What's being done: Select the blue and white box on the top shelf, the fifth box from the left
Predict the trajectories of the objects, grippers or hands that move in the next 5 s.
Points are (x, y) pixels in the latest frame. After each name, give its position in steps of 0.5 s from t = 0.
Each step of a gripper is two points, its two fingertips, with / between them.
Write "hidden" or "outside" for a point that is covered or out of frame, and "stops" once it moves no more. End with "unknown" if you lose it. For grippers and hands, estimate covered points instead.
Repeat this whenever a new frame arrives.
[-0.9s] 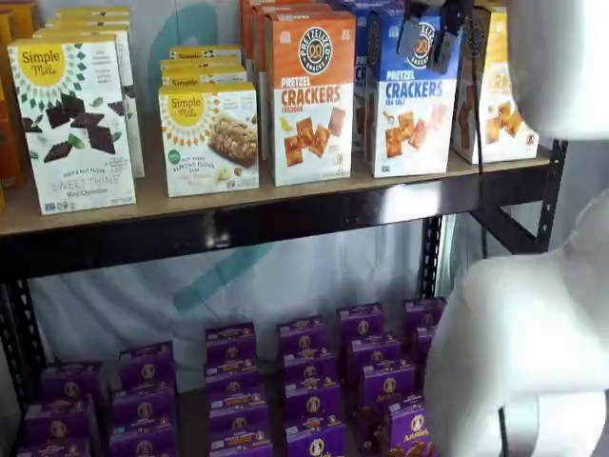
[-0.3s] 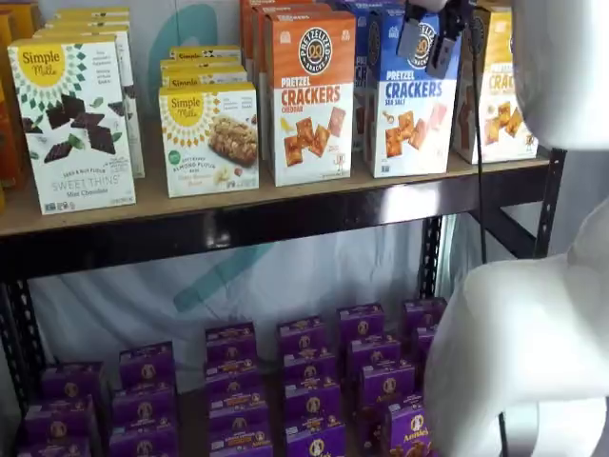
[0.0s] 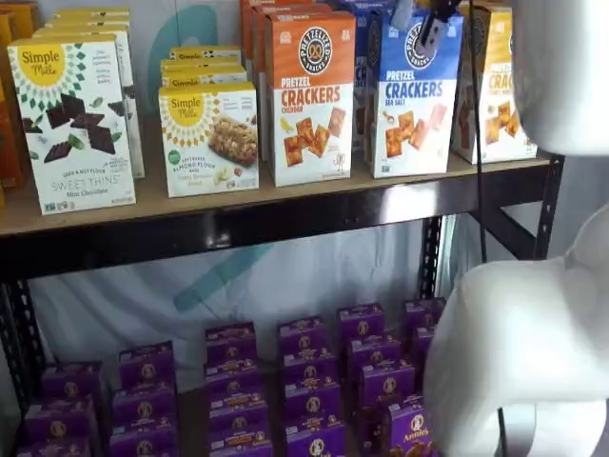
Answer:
blue and white pretzel crackers box: (412, 92) (412, 92) (412, 92) (412, 92) (412, 92) (412, 93) (412, 93) (412, 93) (414, 93) (423, 93) (433, 105)
robot gripper: (398, 28)/(422, 54) (398, 23)/(411, 40) (404, 18)/(411, 34) (408, 20)/(413, 37) (406, 28)/(414, 46) (404, 35)/(413, 52) (402, 40)/(411, 55) (399, 42)/(409, 53) (399, 42)/(409, 50) (407, 38)/(420, 46) (416, 47)/(430, 56)

